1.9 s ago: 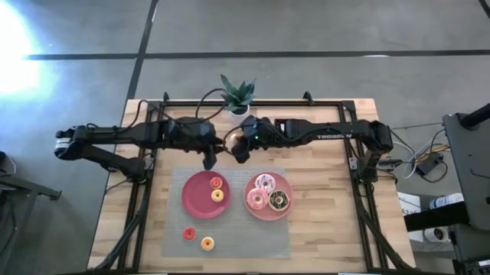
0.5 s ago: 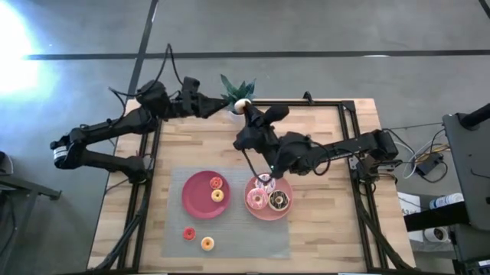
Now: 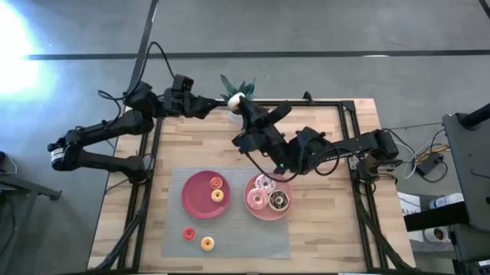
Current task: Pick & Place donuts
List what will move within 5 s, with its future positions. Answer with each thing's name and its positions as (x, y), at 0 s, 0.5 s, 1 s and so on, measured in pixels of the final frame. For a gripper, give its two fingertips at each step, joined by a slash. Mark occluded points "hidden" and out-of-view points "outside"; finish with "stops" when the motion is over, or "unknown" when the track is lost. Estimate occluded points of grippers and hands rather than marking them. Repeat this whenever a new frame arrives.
small white-iced donut: (237, 101) (230, 105) (228, 108) (228, 107) (227, 106) (226, 105) (225, 106) (225, 105) (228, 101) (224, 104) (208, 135)
robot's left gripper: (213, 100)/(210, 99) (215, 98)/(211, 96) (222, 99)/(218, 97) (220, 104)/(215, 102) (222, 108)/(212, 103) (223, 114)/(213, 109) (221, 107)/(210, 102) (220, 106)/(214, 104) (221, 103)/(220, 103) (226, 104)/(225, 104) (204, 142)/(204, 142)
robot's right gripper: (240, 98)/(240, 98) (235, 102)/(235, 102) (232, 105)/(232, 105) (232, 103)/(232, 103) (231, 103)/(231, 103) (228, 102)/(228, 102) (228, 104)/(228, 103) (228, 103)/(228, 103) (234, 95)/(236, 93) (246, 96)/(258, 89) (259, 100)/(270, 98)

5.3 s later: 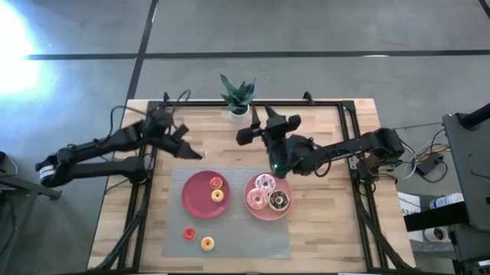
small white-iced donut: (199, 154) (199, 171) (200, 183) (204, 185) (204, 185) (204, 185) (204, 185) (200, 186) (196, 189) (198, 186) (201, 177)
robot's left gripper: (200, 156)/(200, 156) (198, 171)/(199, 171) (196, 177)/(198, 178) (198, 176)/(199, 178) (201, 179)/(200, 184) (203, 185)/(202, 190) (206, 186)/(205, 191) (204, 188)/(204, 188) (190, 201)/(190, 201) (201, 182)/(201, 182) (201, 176)/(201, 176)
robot's right gripper: (254, 106)/(264, 104) (241, 119)/(249, 117) (241, 118)/(249, 116) (241, 118)/(249, 116) (242, 122)/(250, 119) (243, 121)/(251, 118) (244, 121)/(252, 119) (244, 121)/(252, 118) (234, 142)/(238, 134) (220, 172)/(221, 164) (208, 179)/(207, 170)

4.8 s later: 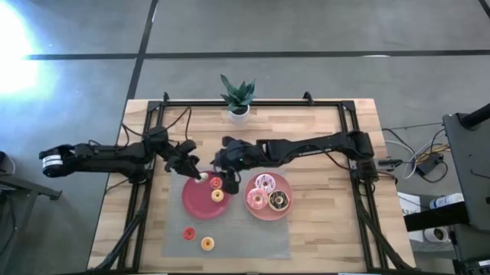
small white-iced donut: (201, 177) (201, 177) (201, 178) (206, 180) (211, 181) (202, 179) (205, 179) stops
robot's left gripper: (201, 176)/(201, 176) (201, 176)/(201, 176) (201, 177)/(201, 177) (202, 176)/(202, 176) (206, 167)/(205, 167) (185, 140)/(185, 142) (177, 133)/(177, 135) (177, 135)/(177, 137) (177, 136)/(177, 139) (177, 139)/(177, 141) (180, 153)/(180, 155)
robot's right gripper: (211, 175)/(211, 166) (206, 179)/(204, 170) (206, 180)/(204, 172) (205, 179)/(205, 177) (213, 182)/(213, 182) (205, 179)/(205, 179) (205, 184)/(205, 183) (206, 185)/(208, 184) (206, 180)/(210, 177) (221, 173)/(224, 168) (222, 175)/(224, 170)

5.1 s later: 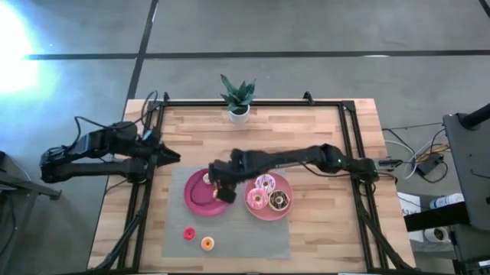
robot's left gripper: (182, 158)/(183, 160) (194, 184)/(194, 186) (196, 211)/(196, 214) (205, 225)/(205, 232) (202, 223)/(202, 230) (192, 210)/(192, 217) (198, 210)/(199, 217) (210, 222)/(210, 229) (209, 244)/(207, 251) (209, 245)/(207, 252) (206, 242)/(206, 242)
robot's right gripper: (225, 181)/(227, 176) (246, 209)/(247, 203) (260, 214)/(262, 208) (256, 219)/(259, 214) (230, 216)/(231, 212) (223, 204)/(223, 201) (252, 205)/(253, 203) (270, 208)/(271, 207) (276, 214)/(277, 212) stops

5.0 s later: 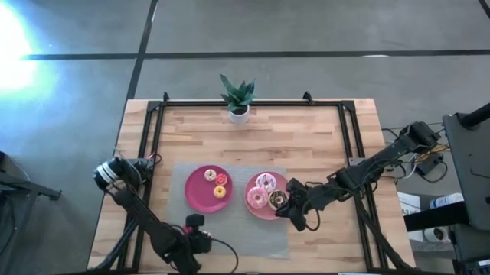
small orange donut: (206, 239) (203, 219) (196, 209) (197, 209) (198, 208) (202, 204) (212, 198) hidden hidden (201, 199) (202, 199)
robot's left gripper: (206, 242)/(206, 242) (202, 222)/(202, 222) (194, 211)/(194, 211) (194, 215)/(194, 215) (197, 210)/(197, 210) (199, 205)/(199, 206) (193, 178)/(194, 181) (180, 156)/(181, 163) (183, 159)/(183, 166) (183, 160)/(184, 166) (189, 189)/(191, 195)
robot's right gripper: (275, 215)/(276, 213) (263, 215)/(263, 213) (228, 214)/(228, 204) (207, 212)/(205, 200) (203, 215)/(200, 204) (202, 208)/(202, 207) (214, 203)/(214, 202) (209, 196)/(209, 196) (212, 195)/(213, 195) (208, 192)/(211, 190) (223, 188)/(225, 184)

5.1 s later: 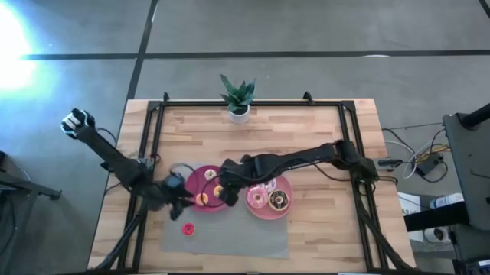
small orange donut: (202, 199) (202, 199) (203, 199) (209, 194) (212, 184) (216, 176) (222, 176) (227, 177) hidden hidden hidden
robot's left gripper: (193, 196)/(194, 202) (198, 189)/(201, 195) (200, 195)/(202, 200) (208, 193)/(208, 193) (207, 173)/(207, 173) (214, 173)/(214, 173) (219, 174)/(219, 174) (215, 177)/(217, 183) (187, 184)/(190, 190) (181, 183)/(183, 188) (177, 179)/(180, 183)
robot's right gripper: (228, 184)/(230, 180) (249, 180)/(255, 172) (255, 185)/(262, 178) (244, 191)/(249, 185) (224, 184)/(228, 177) (221, 181)/(226, 170) (223, 180)/(226, 173) (226, 177)/(227, 177) (220, 196)/(220, 196) (210, 195)/(210, 194) (213, 194)/(213, 193)

